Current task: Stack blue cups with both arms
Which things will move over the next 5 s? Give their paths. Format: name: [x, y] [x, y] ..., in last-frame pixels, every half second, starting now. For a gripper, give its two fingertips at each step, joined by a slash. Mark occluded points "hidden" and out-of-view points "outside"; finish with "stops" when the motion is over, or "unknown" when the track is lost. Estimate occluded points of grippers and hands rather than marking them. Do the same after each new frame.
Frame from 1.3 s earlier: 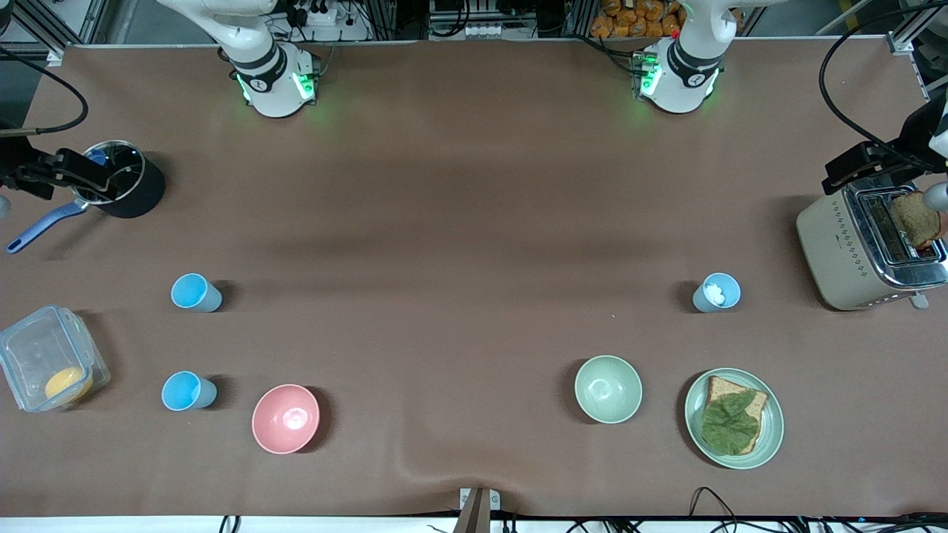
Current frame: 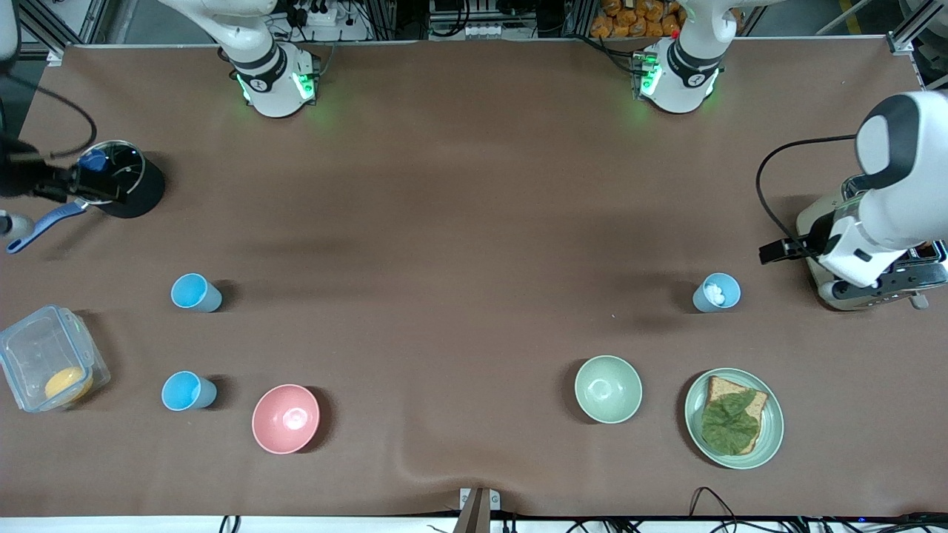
empty blue cup: [195, 293] [195, 293] [195, 293] [195, 293] [195, 293] [197, 288] [189, 285] [184, 275] [227, 269] [276, 263] [346, 247]
blue cup with white contents: [717, 293] [717, 293] [717, 293] [711, 295] [698, 294] [645, 275] [580, 260] [501, 238] [475, 232] [461, 228] [461, 228]
robot's left gripper: [765, 259]/[811, 251] [738, 278]/[779, 270] [726, 293]/[759, 286] [727, 295]/[734, 294] [718, 297]/[719, 297] [663, 273]/[664, 273] [595, 257]/[597, 257] [511, 233]/[512, 232] [474, 221]/[475, 221] [459, 232]/[478, 219] [524, 235]/[563, 210]
robot's right gripper: [69, 198]/[123, 200] [100, 252]/[145, 257] [126, 275]/[163, 283] [148, 280]/[182, 288] [166, 281]/[198, 288] [184, 285]/[191, 287] [179, 284]/[181, 284] [170, 275]/[172, 275] [217, 271]/[219, 271] [268, 261]/[270, 262] [332, 244]/[334, 245]

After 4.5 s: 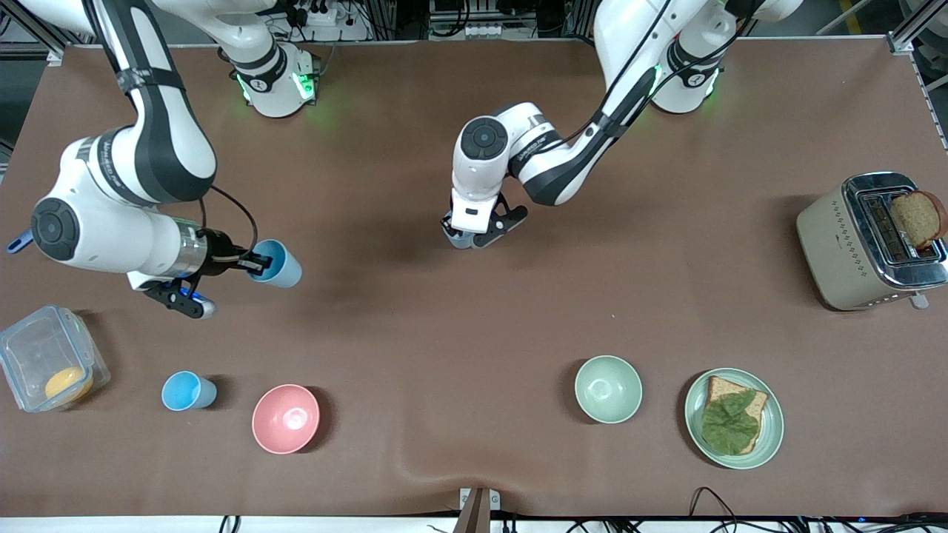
empty blue cup: [275, 264] [345, 247] [401, 237] [446, 228] [456, 223] stops
robot's left gripper: [460, 232]/[478, 219] [522, 234]/[561, 209] [661, 259]/[709, 240] [734, 231]/[793, 219] [776, 209]/[840, 201] [804, 205]/[869, 199] [803, 203]/[867, 196] [807, 195]/[871, 188] [807, 195]/[872, 187] [808, 191]/[872, 183] [814, 190]/[879, 181]
robot's right gripper: [268, 261]/[269, 262] [331, 245]/[333, 246] [408, 228]/[410, 230] [437, 223]/[438, 224] [447, 214]/[448, 215] [446, 213]/[447, 214] [451, 208]/[453, 209] [451, 210]/[453, 211] [441, 202]/[461, 221] [395, 198]/[428, 227] [287, 234]/[327, 253]

